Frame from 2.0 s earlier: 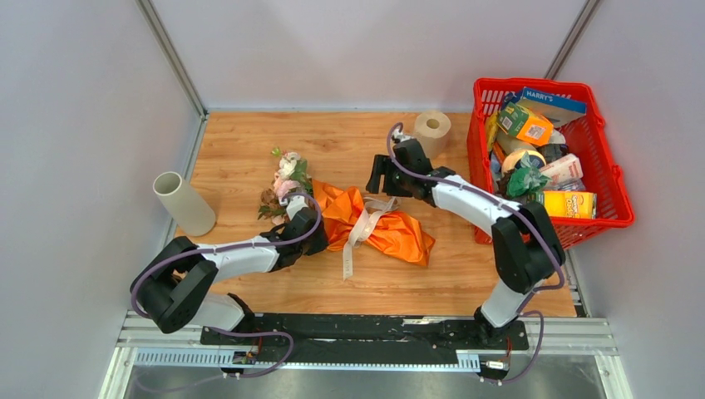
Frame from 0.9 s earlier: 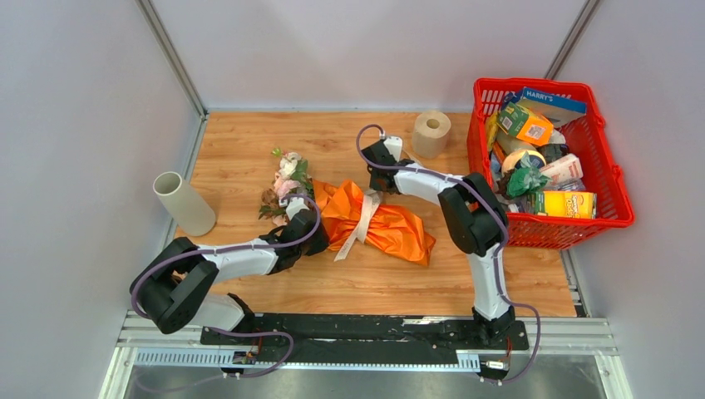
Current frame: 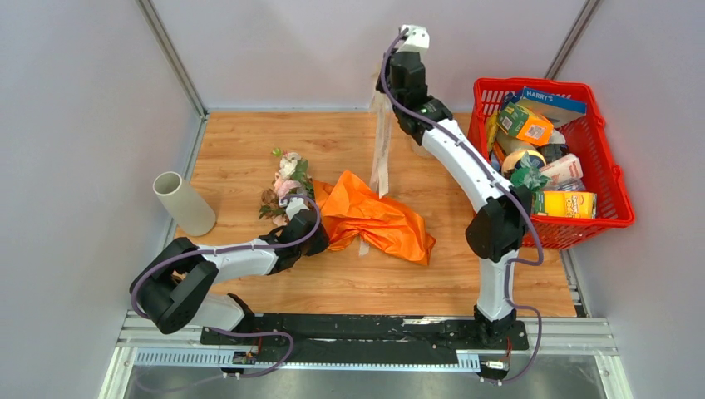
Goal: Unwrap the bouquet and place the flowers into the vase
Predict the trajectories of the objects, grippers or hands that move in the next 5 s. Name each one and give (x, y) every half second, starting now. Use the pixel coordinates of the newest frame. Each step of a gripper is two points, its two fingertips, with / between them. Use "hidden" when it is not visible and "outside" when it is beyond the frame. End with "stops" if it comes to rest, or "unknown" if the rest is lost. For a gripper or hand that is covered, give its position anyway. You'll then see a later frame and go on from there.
cream ribbon: (381, 145) (388, 120) (391, 129) (370, 126) stops
orange wrapping paper: (371, 219) (372, 218) (372, 216) (372, 217) (371, 221) (372, 222) (374, 221) (372, 207) (367, 196) (356, 191) (352, 186)
bunch of mixed flowers: (316, 199) (316, 199) (317, 199) (317, 199) (315, 199) (316, 199) (317, 197) (317, 183) (315, 171) (310, 167) (308, 167)
peach rose stem: (319, 223) (319, 223) (319, 223) (319, 223) (318, 223) (319, 222) (320, 219) (319, 204) (317, 192) (311, 187) (309, 186)
robot's left gripper: (327, 240)/(327, 240) (327, 240)/(327, 240) (330, 239)/(330, 239) (328, 239)/(328, 239) (322, 243)/(322, 243) (311, 240)/(320, 237) (318, 243)/(324, 241) (322, 221)/(326, 219) (308, 208)/(311, 207) (299, 205)/(306, 202) (282, 200)/(298, 193)
robot's right gripper: (389, 69)/(389, 69) (407, 0)/(407, 0) (380, 54)/(382, 54) (376, 97)/(391, 98) (364, 143)/(386, 136) (374, 201)/(393, 190) (375, 212)/(392, 203) (381, 190)/(389, 186) (362, 170)/(366, 168) (352, 163)/(352, 163) (341, 152)/(341, 152)

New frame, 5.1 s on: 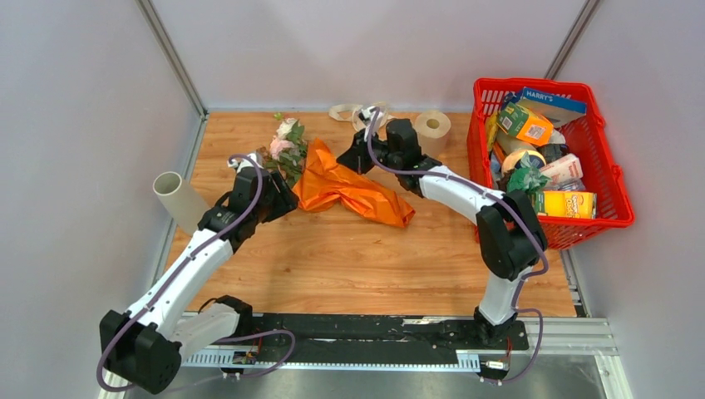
orange wrapping paper: (351, 185) (348, 187) (349, 182) (349, 182) (346, 188) (342, 196) (345, 200) (349, 202) (350, 202) (350, 203) (343, 211)
robot's left gripper: (280, 206)/(297, 198) (274, 213)/(291, 204) (275, 218)/(293, 210) (279, 228)/(296, 220) (274, 230)/(292, 223) (272, 216)/(291, 207) (276, 207)/(294, 199) (290, 209)/(310, 201) (298, 202)/(318, 196) (303, 202)/(322, 197) (289, 229)/(289, 229)
robot's right gripper: (338, 159)/(338, 159) (321, 203)/(322, 202) (342, 170)/(351, 165) (372, 171)/(391, 160) (370, 178)/(372, 177) (344, 229)/(346, 226) (337, 259)/(343, 250) (331, 261)/(338, 251) (328, 263)/(336, 253) (328, 262)/(336, 251) (324, 251)/(336, 238)

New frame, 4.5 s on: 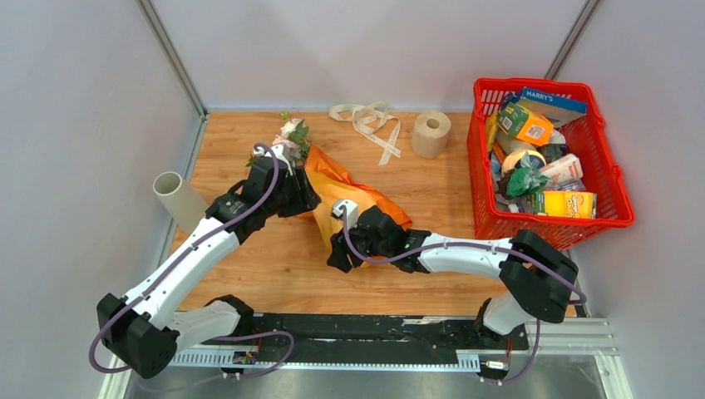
orange wrapping paper: (350, 203) (342, 212) (334, 220) (329, 227) (328, 228) (327, 230) (327, 231) (331, 227) (337, 219) stops
robot's left gripper: (303, 203)/(319, 199) (285, 234)/(285, 234) (267, 251)/(273, 247) (282, 218)/(292, 213) (291, 246)/(299, 242) (295, 253)/(301, 249) (296, 252)/(302, 248) (294, 255)/(301, 250) (294, 255)/(301, 250) (292, 256)/(299, 251) (290, 244)/(298, 239)
robot's right gripper: (328, 262)/(337, 251) (325, 247)/(336, 235) (328, 239)/(338, 232) (325, 262)/(334, 255) (326, 258)/(338, 248) (324, 221)/(346, 203) (331, 210)/(346, 193) (352, 177)/(352, 177) (393, 152)/(393, 152) (394, 158)/(407, 156) (376, 145)/(396, 137)

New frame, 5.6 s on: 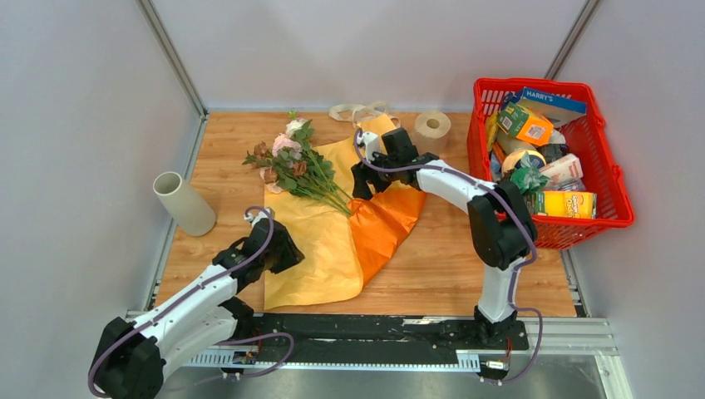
orange wrapping paper: (340, 216) (340, 215) (340, 215) (341, 215) (342, 215) (342, 215) (342, 215) (343, 215) (347, 215) (356, 217) (361, 218)
robot's left gripper: (294, 260)/(303, 256) (290, 264)/(299, 259) (292, 259)/(301, 254) (286, 261)/(295, 255) (286, 261)/(295, 255) (283, 259)/(294, 254) (308, 229)/(318, 225) (338, 223)/(346, 220) (386, 236)/(394, 236) (407, 263)/(416, 265) (387, 269)/(396, 270)
robot's right gripper: (355, 194)/(369, 181) (364, 202)/(369, 197) (365, 197)/(373, 188) (370, 202)/(380, 192) (382, 196)/(382, 196) (384, 197)/(384, 197) (384, 193)/(384, 193) (389, 193)/(390, 191) (405, 167)/(419, 157) (408, 180)/(420, 179) (419, 213)/(420, 213)

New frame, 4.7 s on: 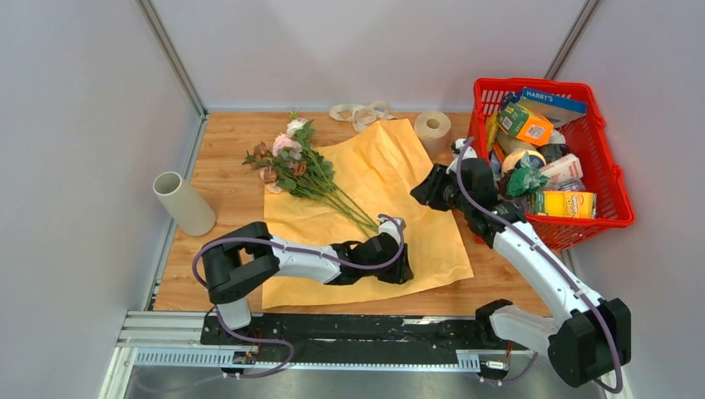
robot's left gripper: (404, 273)/(413, 275) (372, 252)/(384, 252) (329, 234)/(343, 229) (306, 216)/(319, 208) (312, 201)/(322, 193) (321, 204)/(329, 197) (330, 201)/(332, 199) (329, 200)/(329, 200) (326, 196)/(326, 196) (322, 195)/(322, 195) (320, 193)/(320, 193)
robot's right gripper: (412, 192)/(420, 193) (431, 233)/(431, 233) (436, 235)/(436, 235) (403, 221)/(421, 219) (402, 218)/(425, 211) (403, 220)/(426, 213) (404, 220)/(429, 212) (405, 220)/(430, 213) (405, 220)/(430, 213) (402, 224)/(426, 217) (401, 225)/(425, 218)

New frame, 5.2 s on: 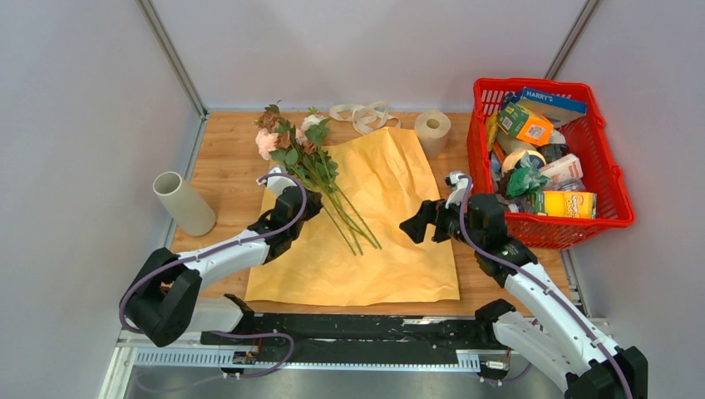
peach rose stem: (300, 185) (300, 187) (301, 188) (301, 190) (287, 186) (238, 158) (176, 113) (147, 100) (117, 87) (109, 102) (132, 153)
robot's left gripper: (319, 193)/(319, 193) (312, 196)/(312, 196) (314, 206)/(314, 206) (317, 209)/(317, 209) (305, 212)/(305, 212) (275, 200)/(275, 200) (214, 159)/(214, 159) (155, 118)/(155, 118) (139, 119)/(139, 119) (148, 142)/(148, 142) (153, 170)/(166, 161)
robot's right gripper: (401, 225)/(425, 218) (399, 223)/(422, 216) (359, 222)/(376, 211) (334, 196)/(348, 188) (340, 193)/(340, 193) (341, 198)/(342, 197) (334, 189)/(354, 179) (356, 218)/(374, 199) (372, 230)/(389, 207) (378, 234)/(394, 210) (377, 233)/(394, 211)

